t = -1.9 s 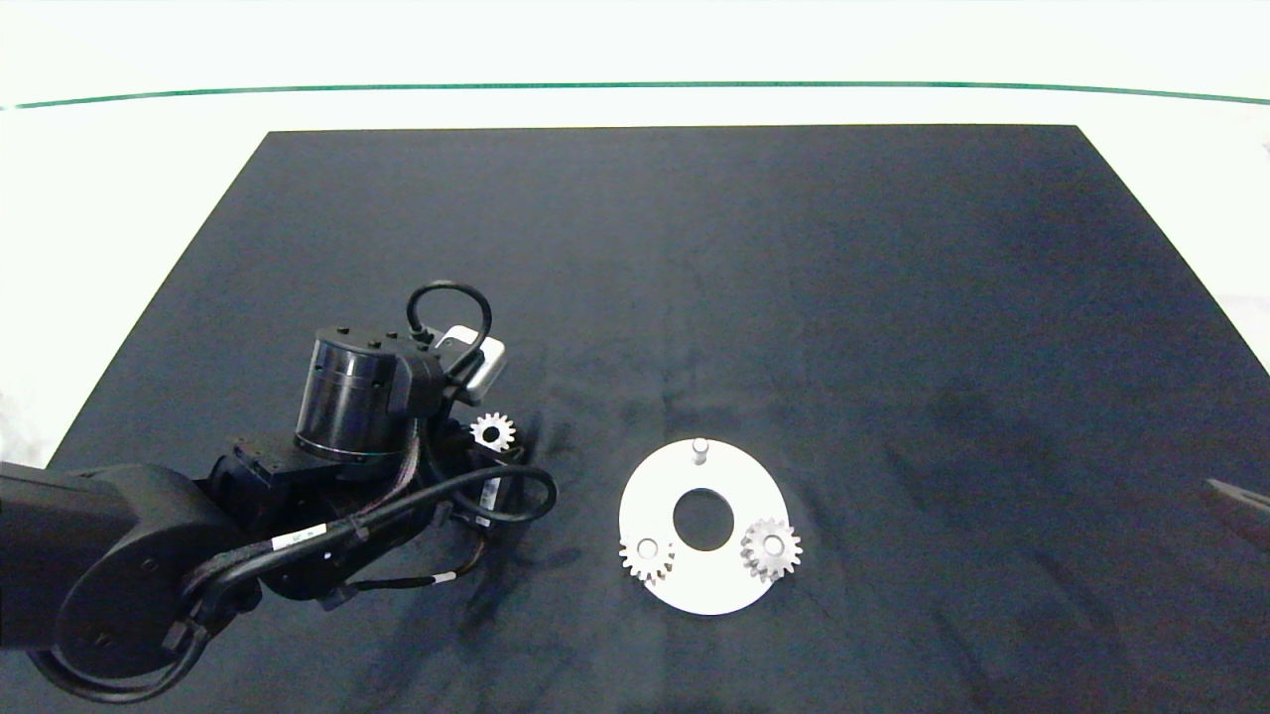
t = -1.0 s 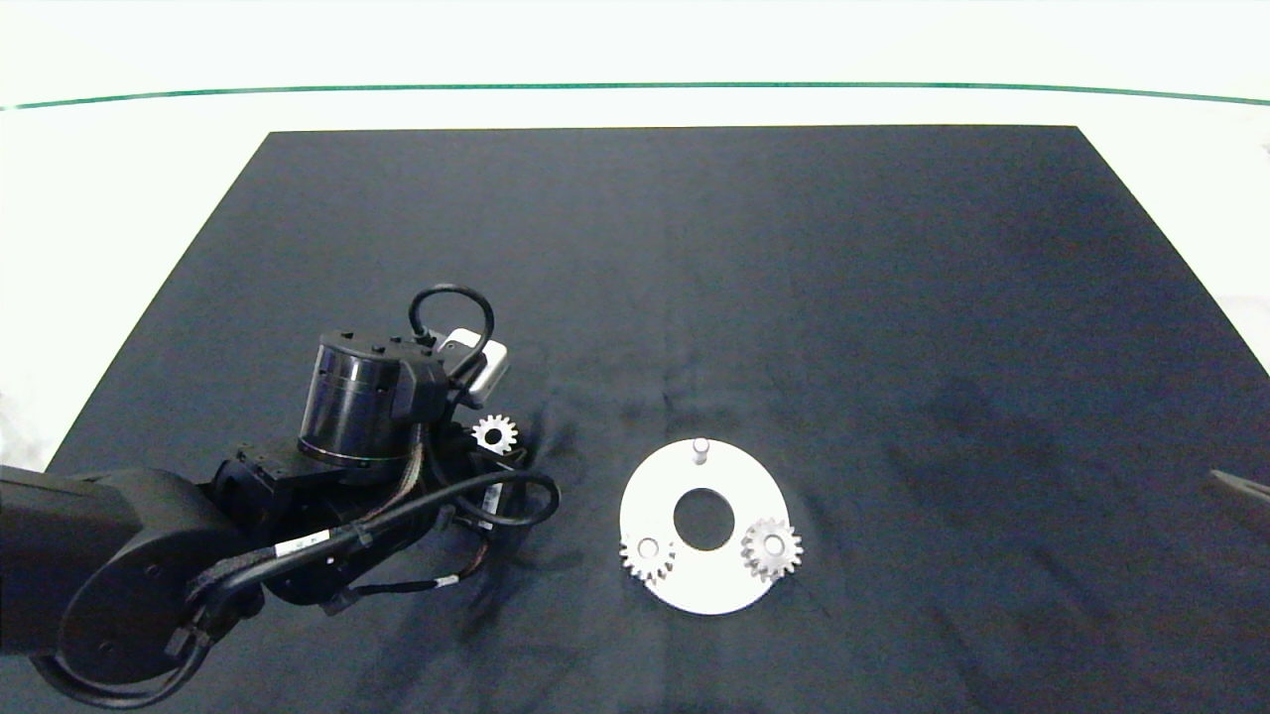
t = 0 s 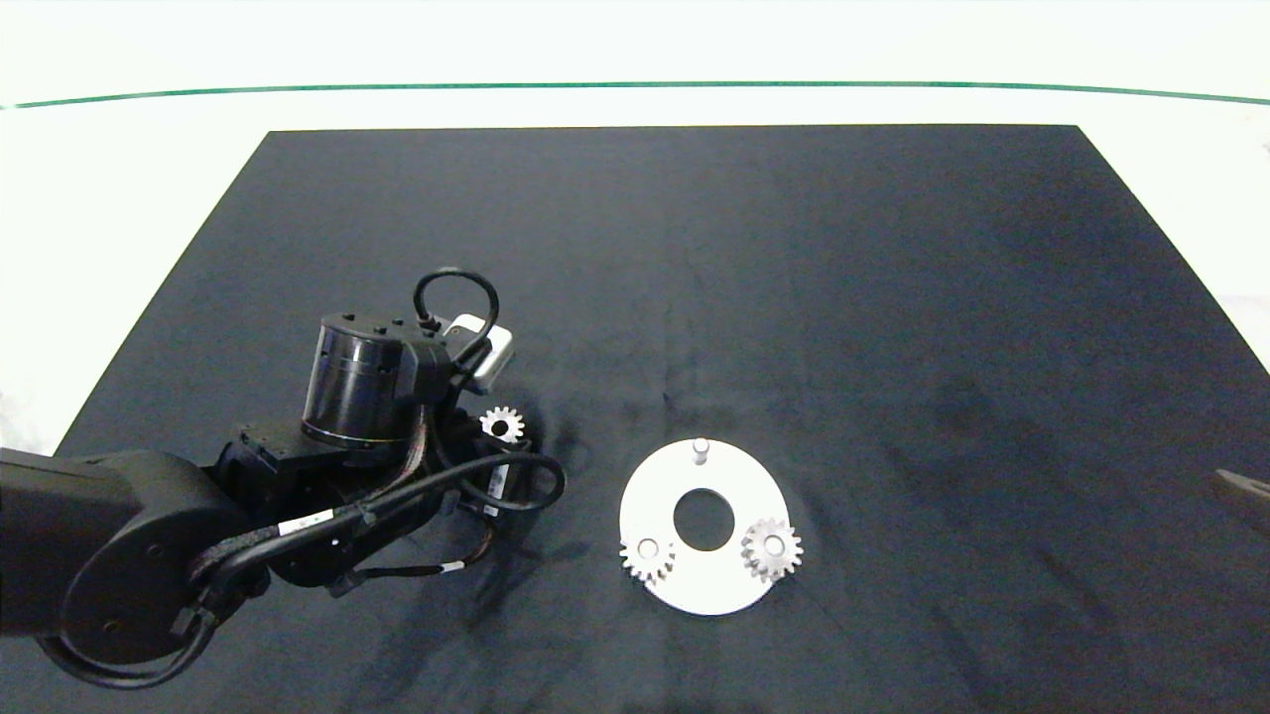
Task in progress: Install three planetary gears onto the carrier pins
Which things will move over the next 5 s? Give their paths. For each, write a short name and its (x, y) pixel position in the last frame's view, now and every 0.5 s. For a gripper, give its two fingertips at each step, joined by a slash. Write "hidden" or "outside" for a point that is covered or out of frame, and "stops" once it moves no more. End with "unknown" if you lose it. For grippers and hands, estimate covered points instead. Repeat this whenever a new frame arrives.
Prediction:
robot's left gripper: (498, 433)/(498, 433) (476, 435)/(476, 435) (444, 422)/(485, 443) (409, 412)/(513, 466) (429, 430)/(534, 475) (453, 424)/(553, 458) (433, 426)/(533, 455) (440, 425)/(533, 452) (447, 431)/(525, 454) (456, 433)/(518, 452) (464, 440)/(511, 454)
robot's right gripper: (1227, 474)/outside (1226, 470)/outside (1237, 467)/outside (1236, 467)/outside (1238, 470)/outside (1237, 472)/outside (1252, 479)/outside (1260, 479)/outside stops

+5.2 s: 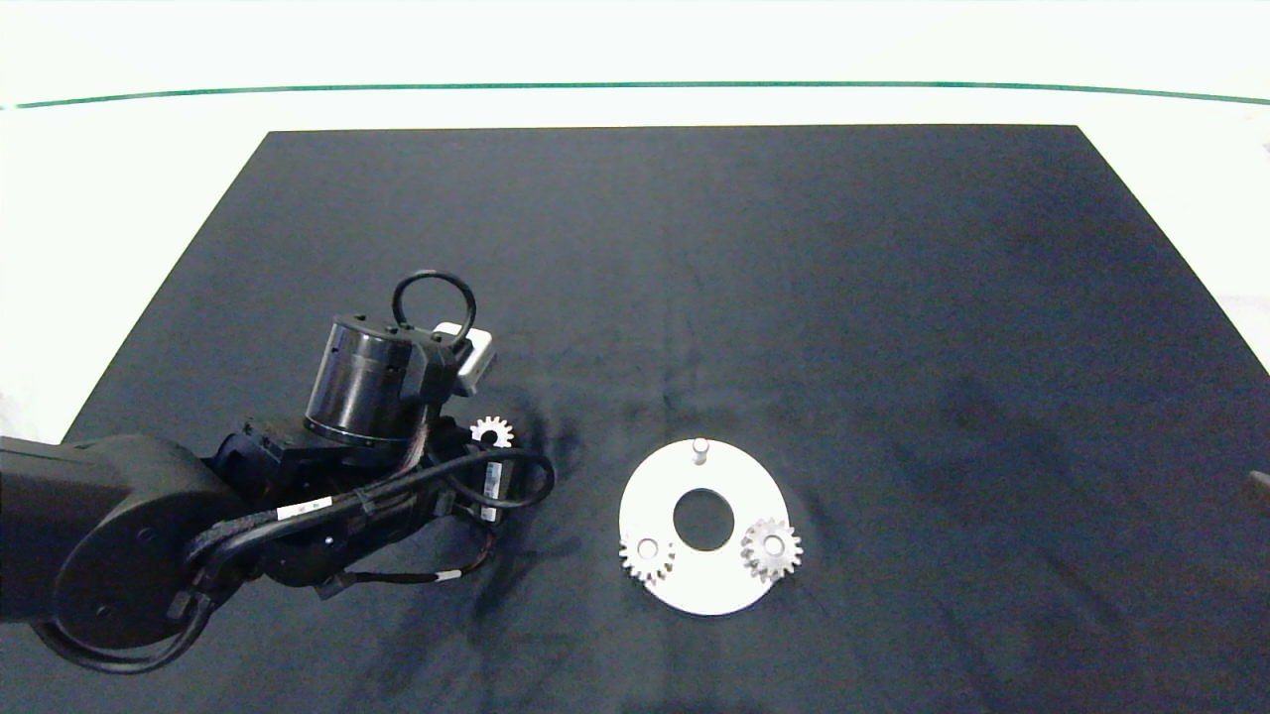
small white gear: (490, 436) (492, 436) (493, 439) (494, 437) (500, 431) (528, 441) (593, 452) (661, 458) (715, 459) (717, 451) (701, 439)
robot's left gripper: (468, 441)/(509, 454) (476, 444)/(502, 452) (483, 451)/(497, 455) (484, 447)/(498, 451) (484, 436)/(498, 440) (518, 449)/(533, 456) (578, 449)/(594, 459) (655, 453)/(669, 464) (702, 451)/(716, 462) (700, 444)/(713, 455) (682, 437)/(695, 447)
robot's right gripper: (1263, 476)/outside (1263, 477)/outside (1265, 477)/outside (1265, 477)/outside (1267, 475)/outside (1268, 474)/outside outside outside outside outside outside

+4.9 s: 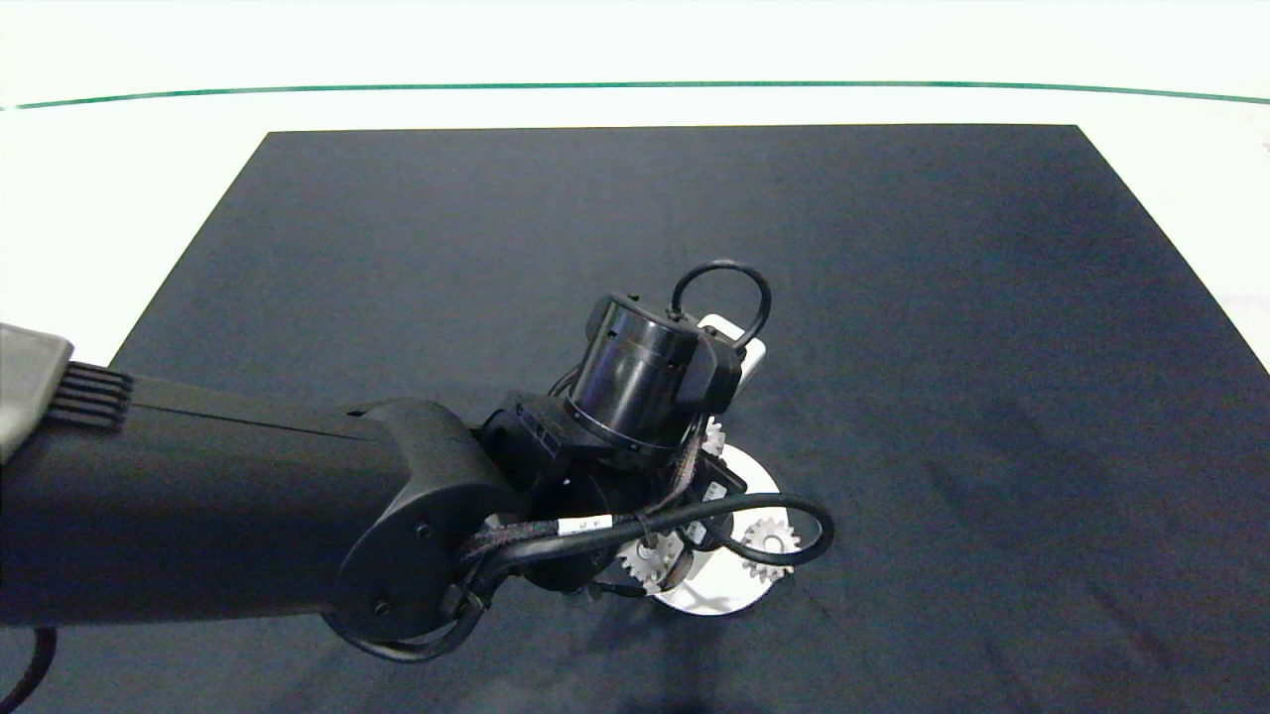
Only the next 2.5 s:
robot's left gripper: (682, 437)/(695, 446) (688, 441)/(700, 451) (694, 451)/(707, 461) (650, 415)/(743, 487) (582, 395)/(686, 470) (325, 400)/(448, 462)

